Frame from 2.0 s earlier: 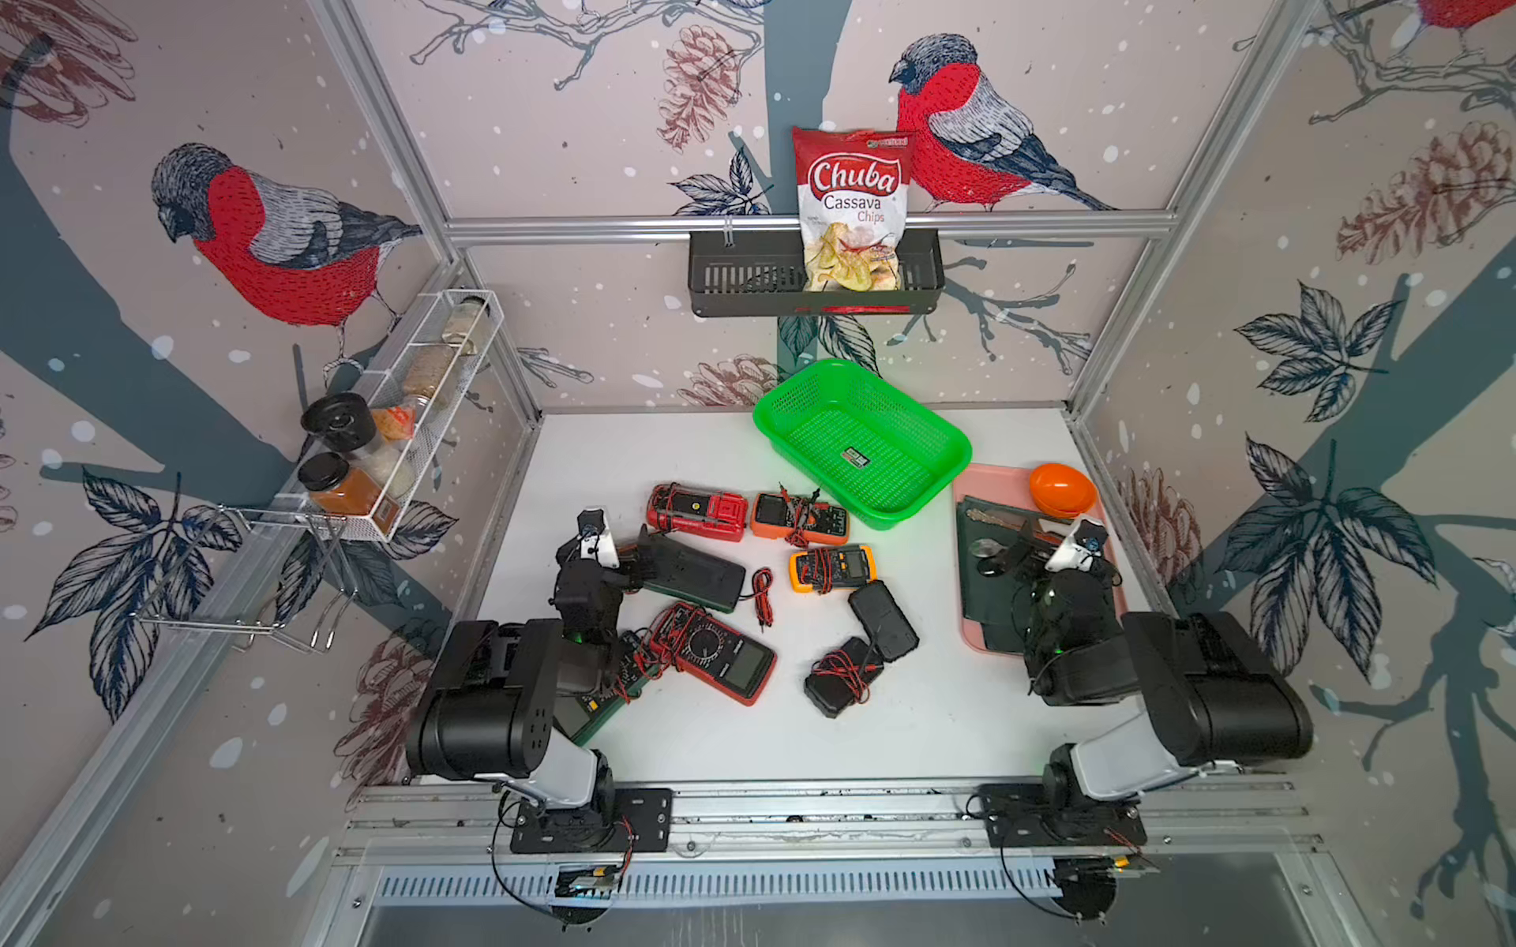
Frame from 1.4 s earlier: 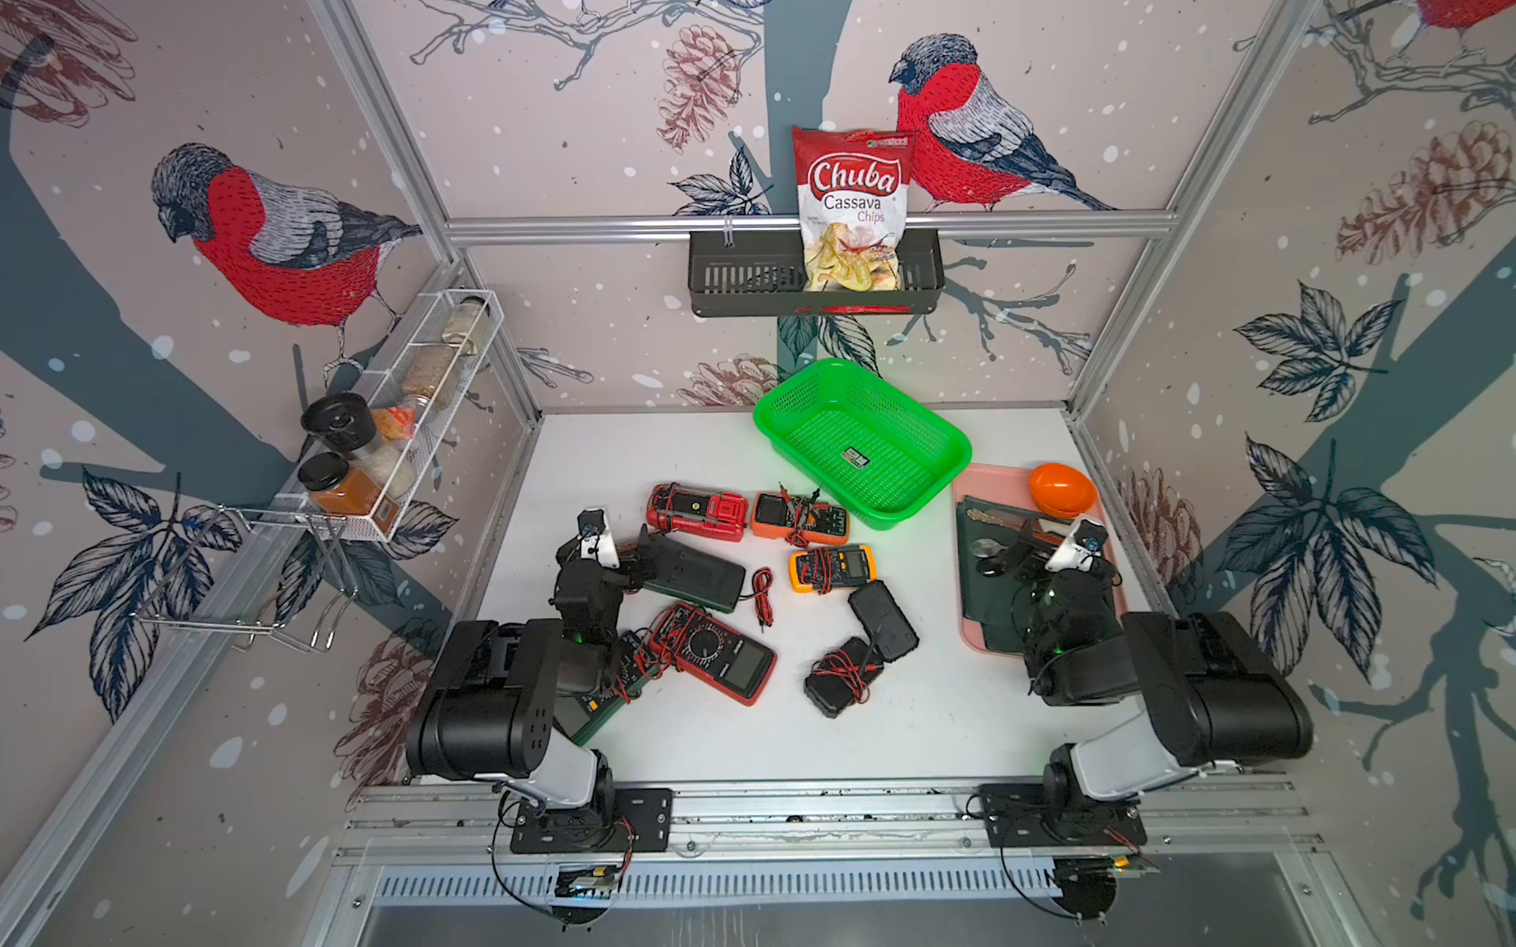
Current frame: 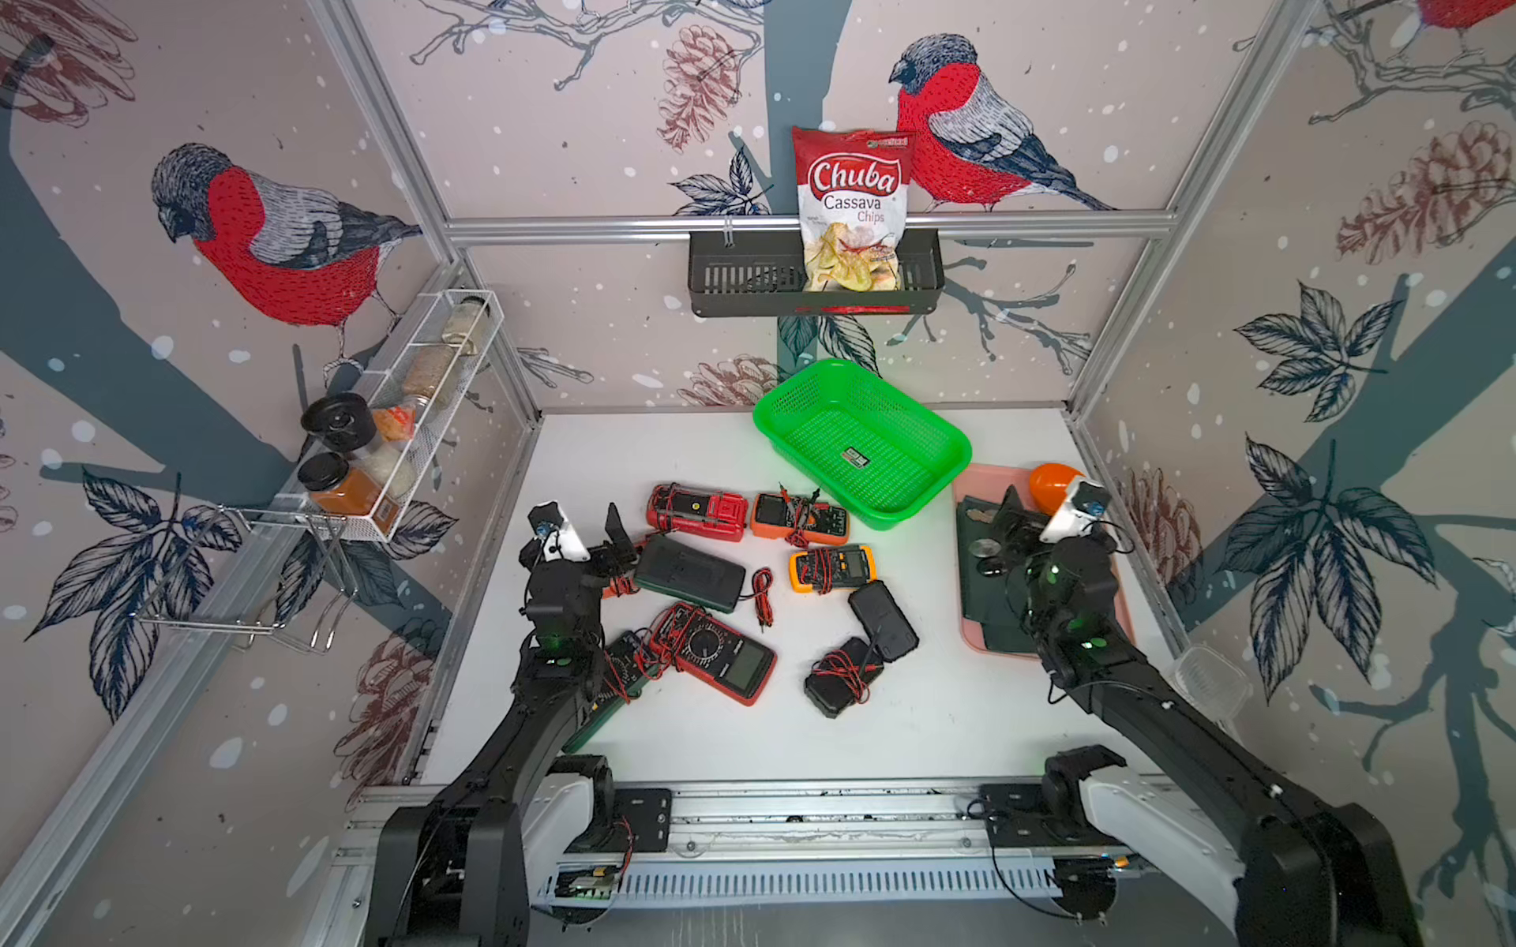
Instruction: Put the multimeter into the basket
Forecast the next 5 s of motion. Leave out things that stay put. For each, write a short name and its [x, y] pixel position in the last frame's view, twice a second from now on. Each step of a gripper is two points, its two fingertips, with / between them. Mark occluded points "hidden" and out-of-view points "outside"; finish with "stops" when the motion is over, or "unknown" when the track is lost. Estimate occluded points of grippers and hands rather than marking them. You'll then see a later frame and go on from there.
yellow multimeter: [831, 568] [829, 569] [824, 571] [810, 582] [812, 580] [813, 579] [815, 578] [818, 556] [820, 524] [822, 485] [826, 481]
robot's left gripper: [552, 523]/[612, 507] [578, 544]/[631, 524] [581, 547]/[633, 526] [582, 548]/[633, 527] [687, 514]/[734, 527] [792, 537]/[820, 580] [789, 566]/[813, 610] [786, 569]/[804, 603] [782, 524]/[813, 553] [791, 503]/[826, 526] [795, 501]/[830, 523]
robot's right gripper: [1010, 488]/[1075, 509] [858, 527]/[916, 514] [808, 568]/[848, 530] [803, 583]/[830, 536] [845, 523]/[888, 497] [917, 485]/[969, 488] [923, 486]/[976, 492] [900, 499]/[952, 504] [890, 483]/[929, 494] [838, 480]/[861, 485] [815, 479]/[829, 482]

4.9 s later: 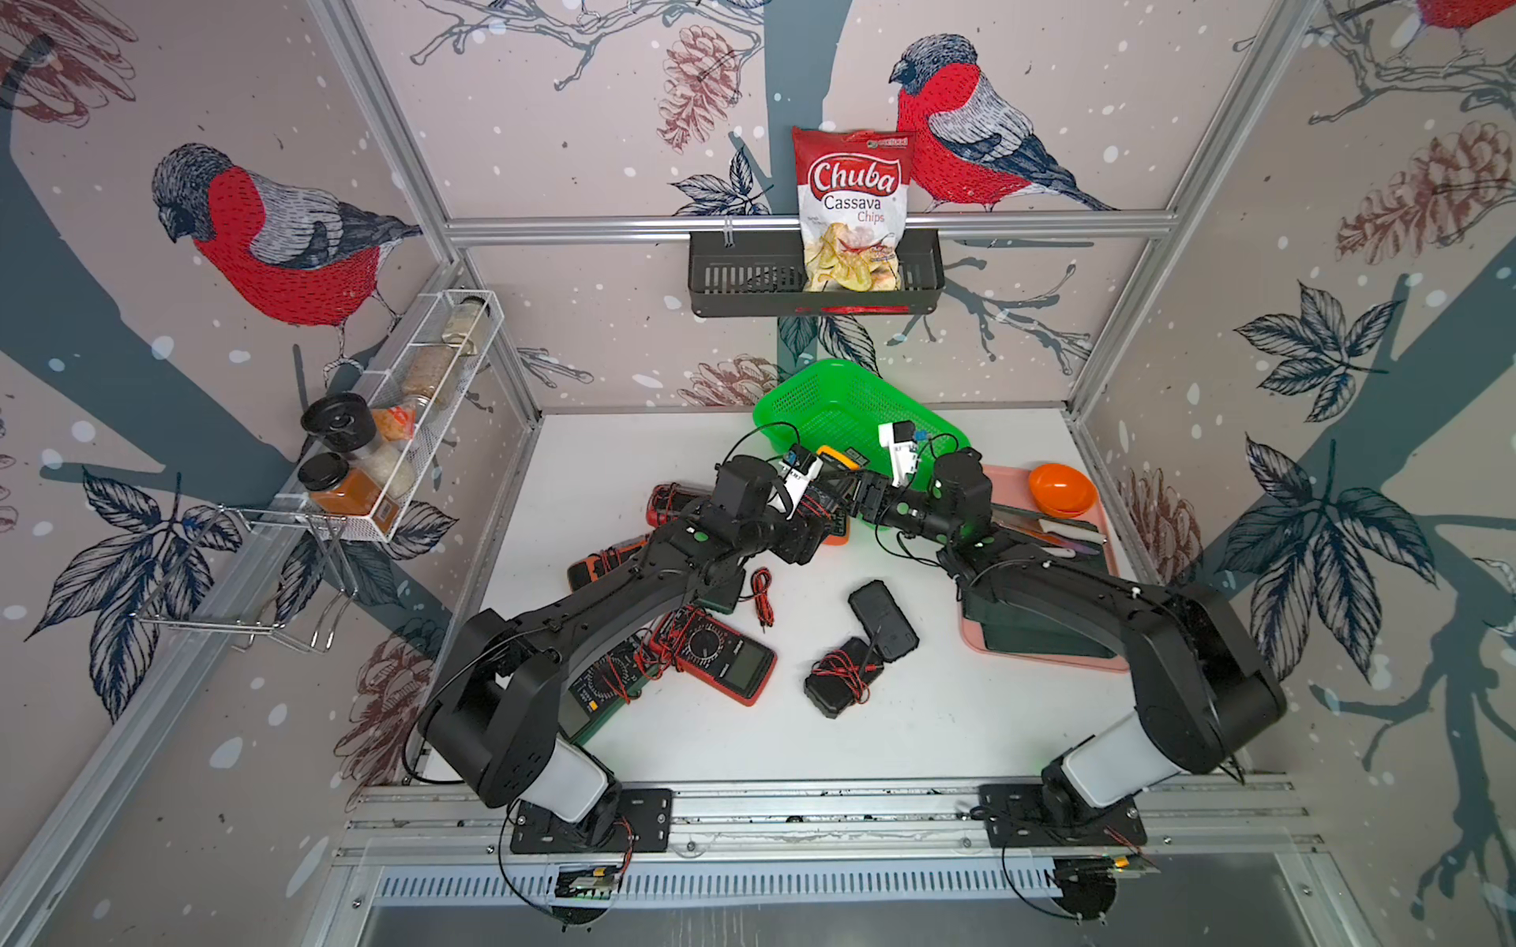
yellow multimeter: [827, 483] [822, 473] [849, 428] [835, 418] [819, 417] [802, 429] [795, 442] stops
robot's left gripper: [796, 502]/[831, 525] [788, 492]/[831, 519] [738, 471]/[794, 491] [706, 487]/[764, 496] [706, 491]/[763, 496] [704, 495]/[760, 497] [693, 499]/[750, 496] [688, 497]/[745, 492] [619, 544]/[670, 517] [613, 588]/[647, 554] [636, 581]/[660, 556]
robot's right gripper: [818, 479]/[834, 483] [820, 471]/[827, 474] [870, 400]/[876, 408] [845, 391]/[852, 400] [825, 406]/[833, 415] [805, 416]/[813, 425] [788, 437]/[800, 447] [798, 425]/[829, 443] [796, 436]/[841, 440] [765, 509]/[815, 491] [719, 574]/[763, 534]

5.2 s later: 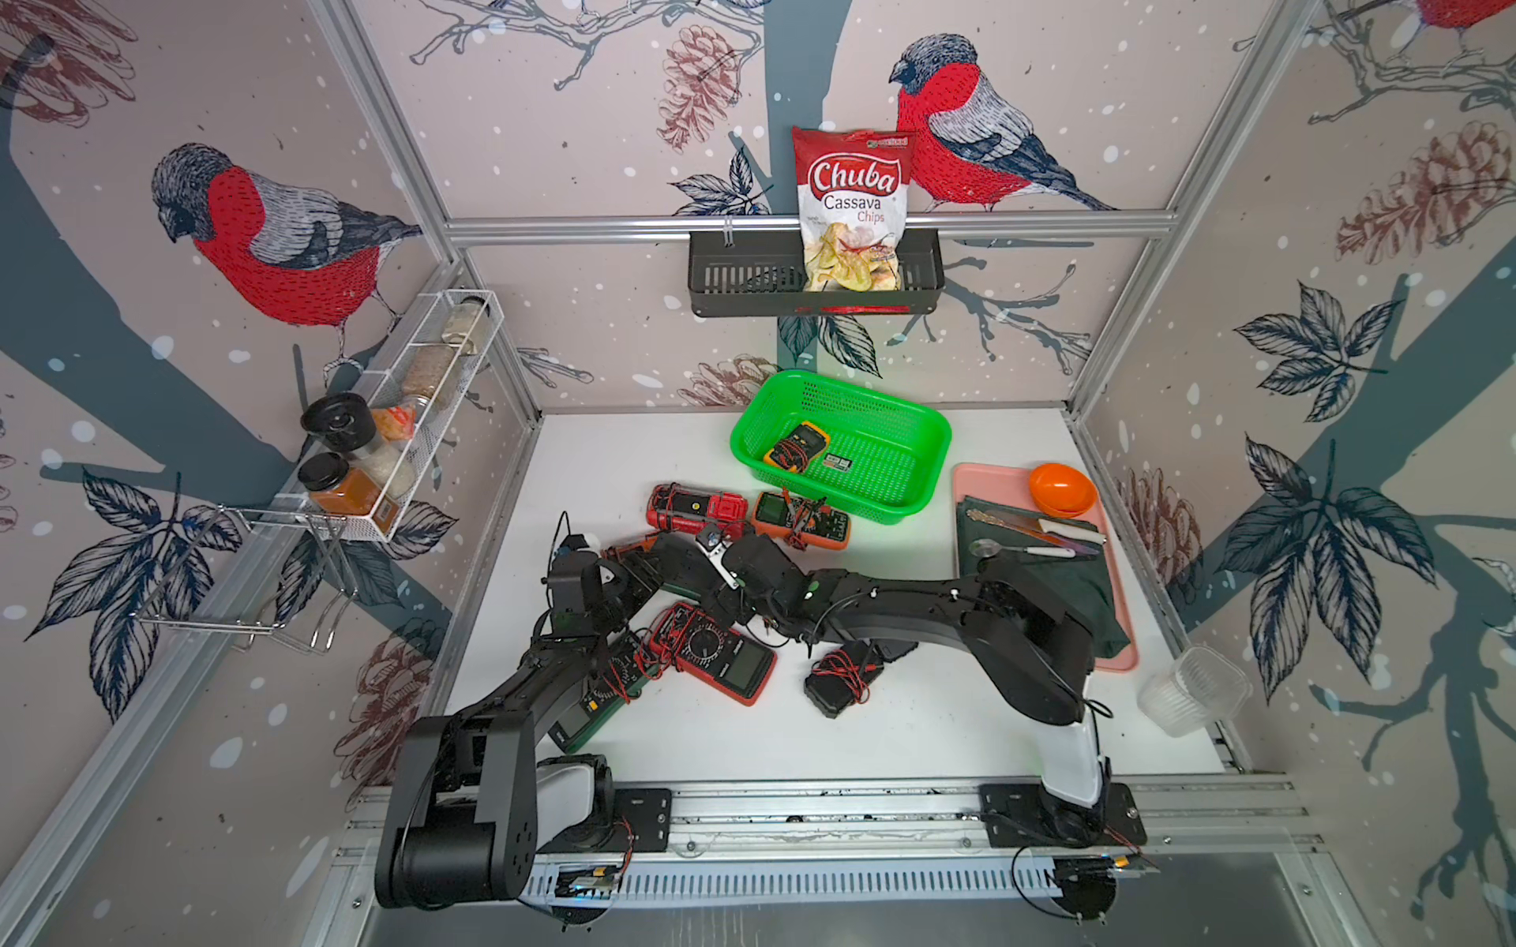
dark green multimeter: [692, 571] [711, 561] [718, 561] [744, 518] [828, 469] [883, 417] [879, 403] [859, 425] [847, 439] [843, 450] [844, 453]
robot's left gripper: [642, 578]/[662, 556] [648, 565]/[665, 548] [645, 561]/[661, 543] [634, 550]/[661, 527] [676, 531]/[716, 515] stops
robot's right gripper: [703, 593]/[744, 549] [689, 590]/[729, 548] [709, 570]/[732, 547] [731, 532]/[747, 522] [814, 488]/[827, 487] [897, 410]/[904, 417] [877, 399]/[883, 408] [853, 426]/[859, 435] [850, 422]/[860, 438] [849, 422]/[866, 441] [867, 424]/[883, 430]

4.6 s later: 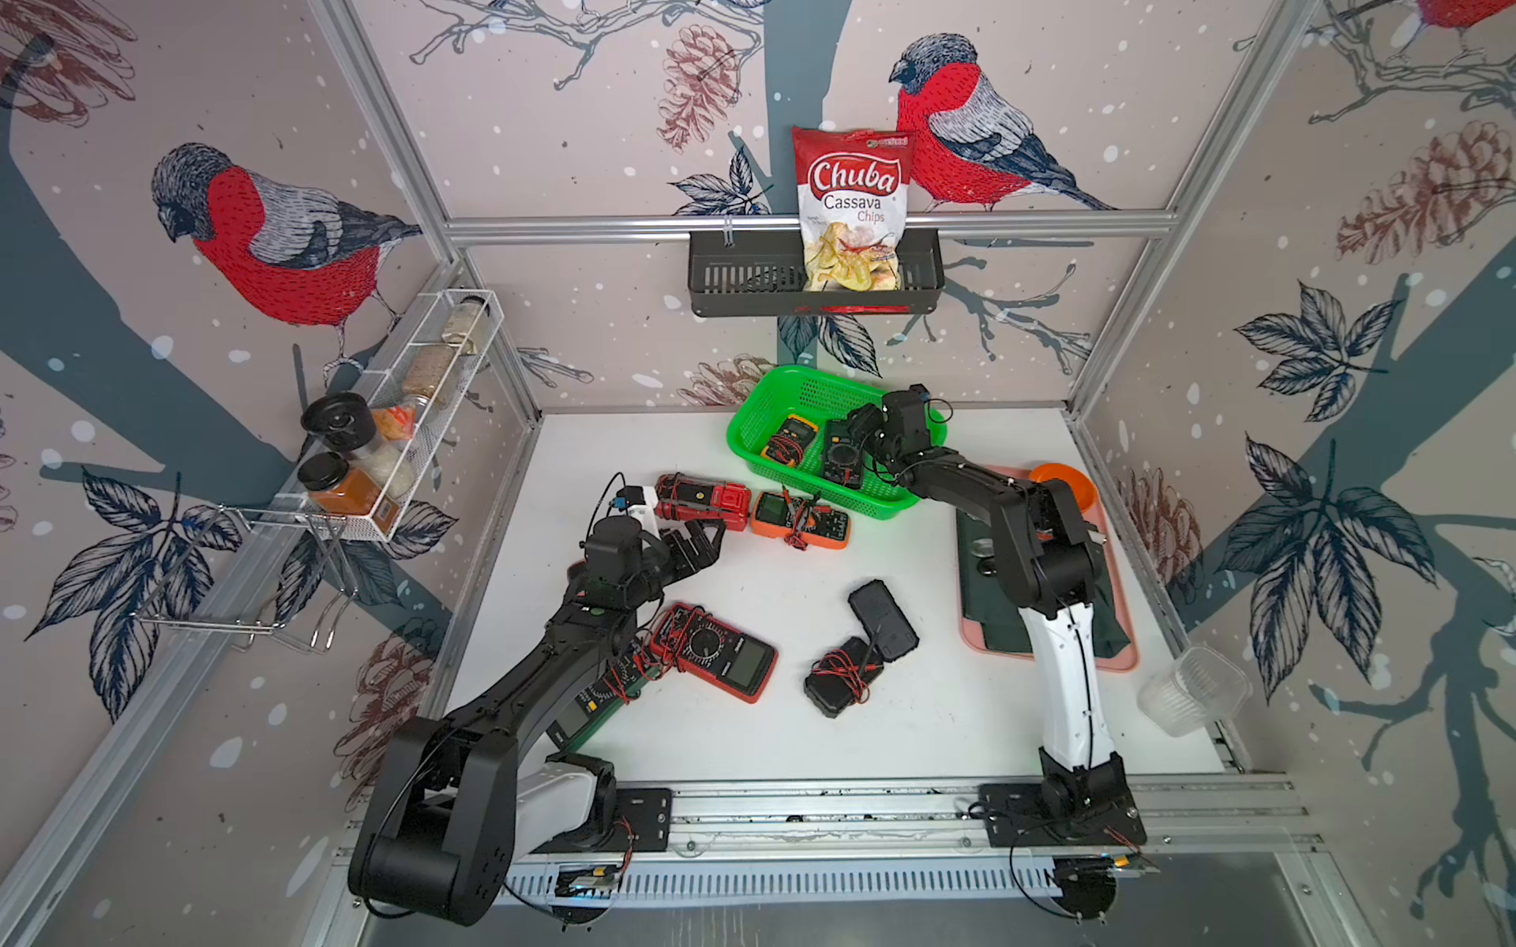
black multimeter with red-orange rim: [718, 653] [718, 653] [718, 653] [718, 653] [718, 653] [718, 653] [718, 653] [718, 653] [718, 653] [718, 642] [742, 599]
robot's left gripper: [684, 541]/[723, 523] [681, 534]/[722, 517] [687, 453]/[720, 436] [731, 432]/[756, 421] [754, 454]/[774, 446] [717, 452]/[756, 435] [629, 510]/[674, 482] [547, 554]/[591, 512] stops
robot's right gripper: [848, 413]/[866, 431] [878, 437]/[889, 441] [883, 465]/[894, 466] [860, 469]/[871, 469] [846, 466]/[860, 466] [853, 456]/[885, 454] [768, 543]/[819, 513] [696, 643]/[730, 591] [697, 673]/[724, 618] [698, 669]/[725, 617] [720, 622]/[756, 582]

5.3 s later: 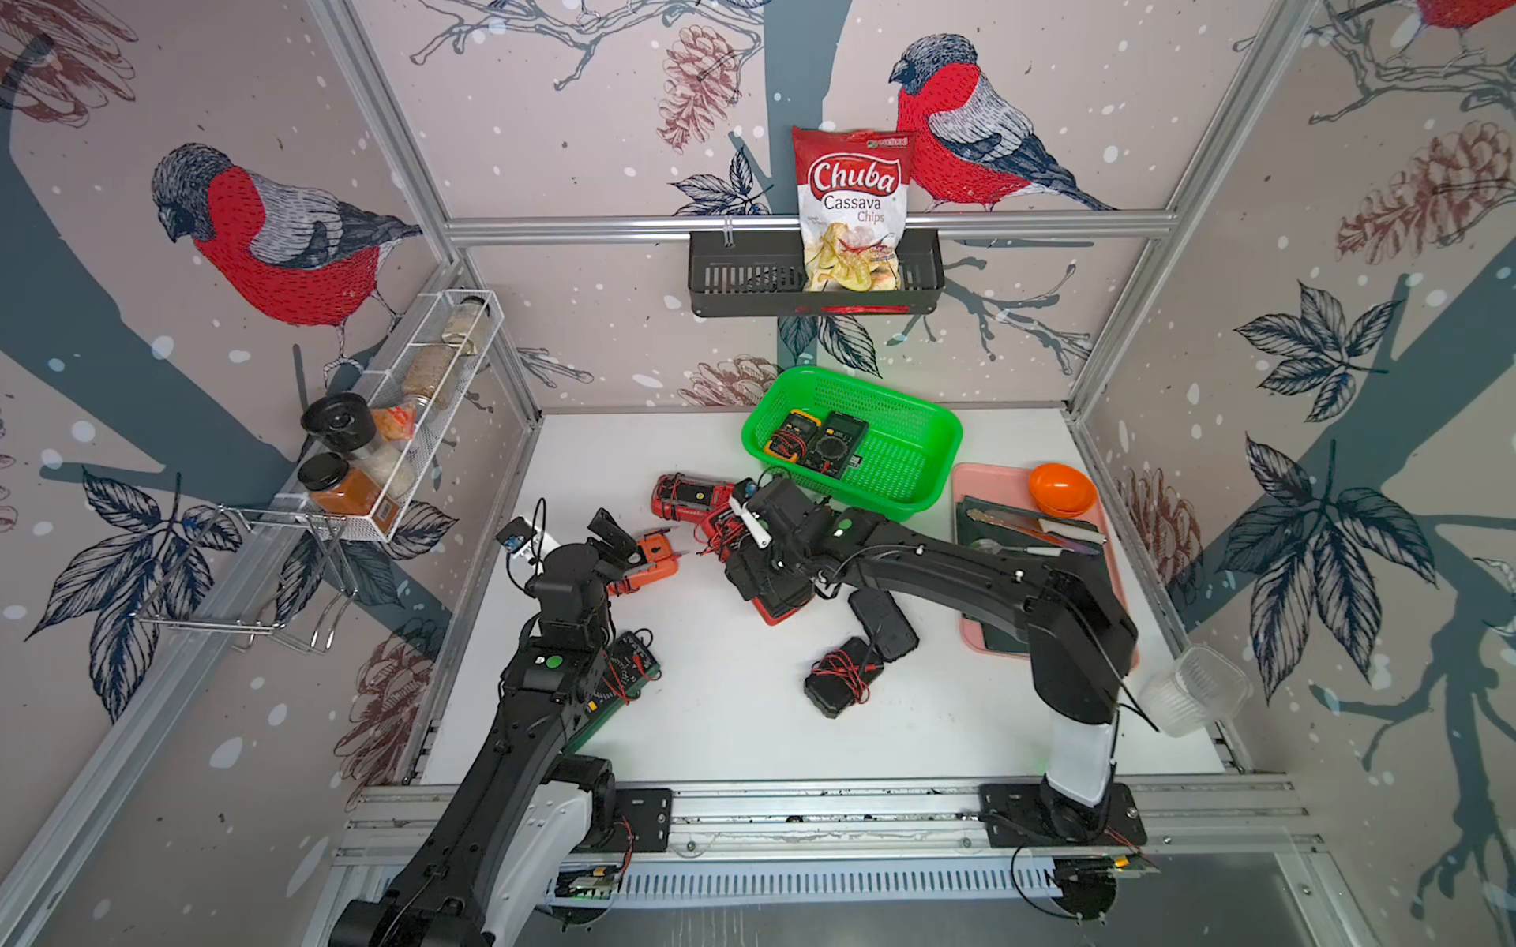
black multimeter with red-orange rim: [760, 568] [828, 485] [879, 416] [884, 443] [891, 463] stops
robot's left gripper: [557, 552]/[603, 512] [569, 548]/[615, 511] [588, 546]/[635, 514] [597, 544]/[643, 514] [597, 541]/[644, 511] [595, 542]/[642, 511] [592, 540]/[640, 508] [590, 544]/[638, 512] [607, 534]/[652, 502] [633, 505]/[670, 476] [648, 504]/[673, 483]
robot's right gripper: [728, 573]/[773, 544] [830, 451]/[881, 458] [864, 397]/[911, 418] [872, 415]/[916, 435] [873, 451]/[917, 470] [874, 463]/[917, 481] [864, 440]/[912, 457] [840, 441]/[897, 446] [778, 501]/[831, 483] [764, 509]/[814, 487] [737, 508]/[779, 484]

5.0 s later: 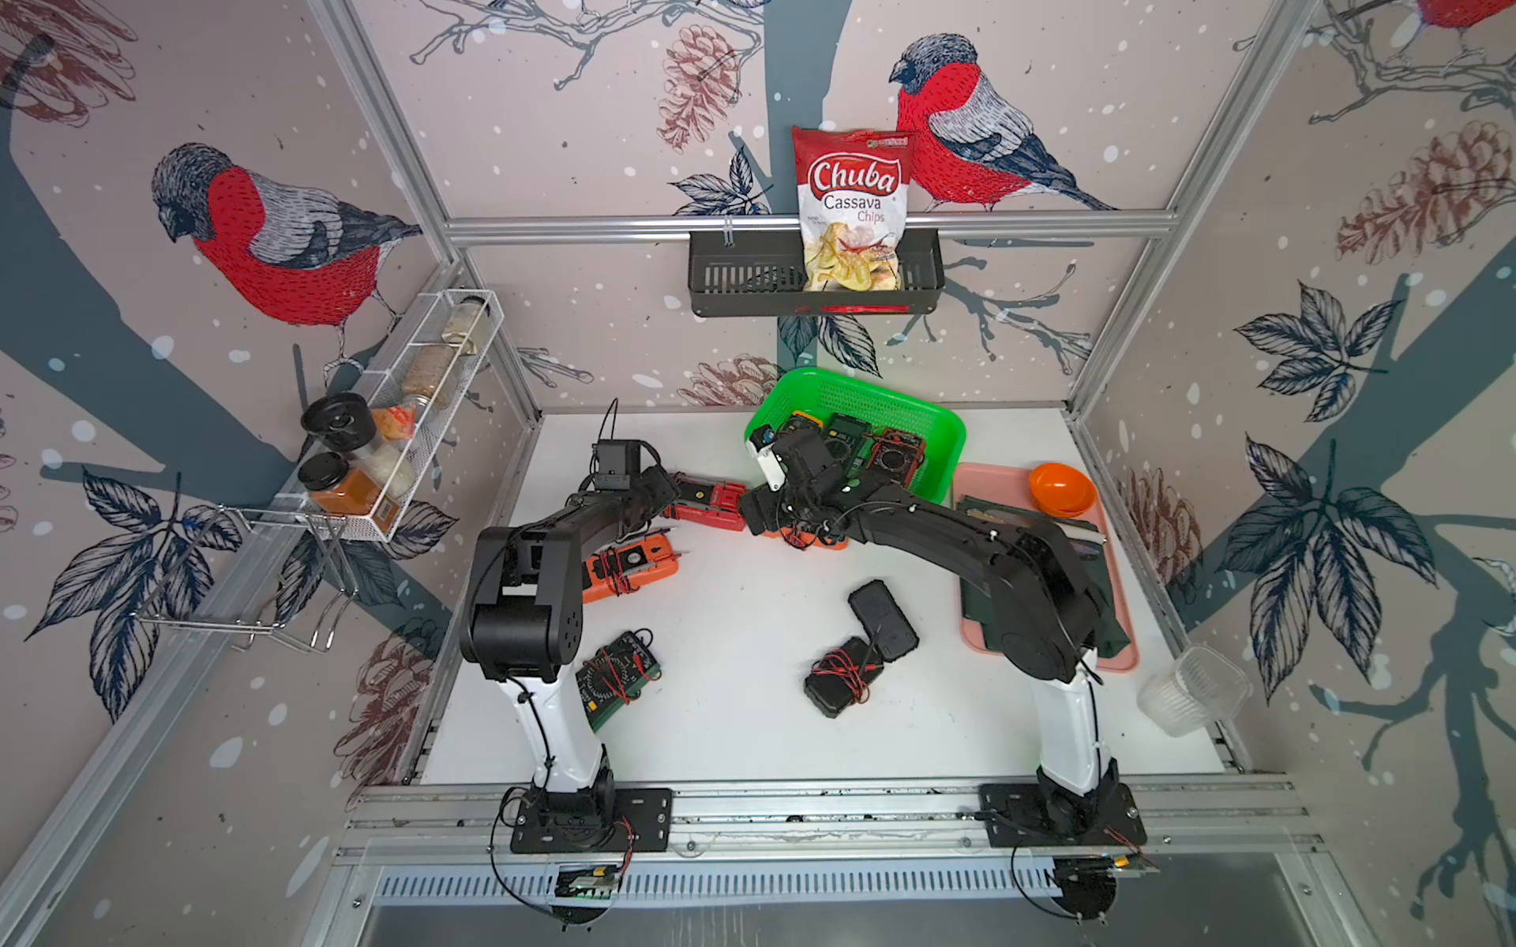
red multimeter: [706, 500] [700, 498] [702, 508] [707, 522] [713, 527] [718, 526] [725, 522] [751, 501] [854, 454] [890, 431] [893, 445]
robot's left gripper: [648, 504]/[673, 483] [649, 497]/[669, 481] [648, 496]/[668, 480] [654, 498]/[674, 481] [669, 499]/[687, 483] [678, 494]/[695, 480] [658, 488]/[683, 467] [613, 476]/[653, 443] [599, 498]/[641, 465] [608, 502]/[648, 470] [614, 504]/[654, 474]
robot's right gripper: [737, 508]/[779, 484] [705, 488]/[746, 464] [696, 499]/[735, 475] [672, 536]/[713, 506] [687, 522]/[732, 502] [682, 524]/[725, 502] [687, 529]/[722, 510] [709, 506]/[749, 490] [838, 429]/[882, 434] [878, 401]/[920, 417] [889, 416]/[929, 431]

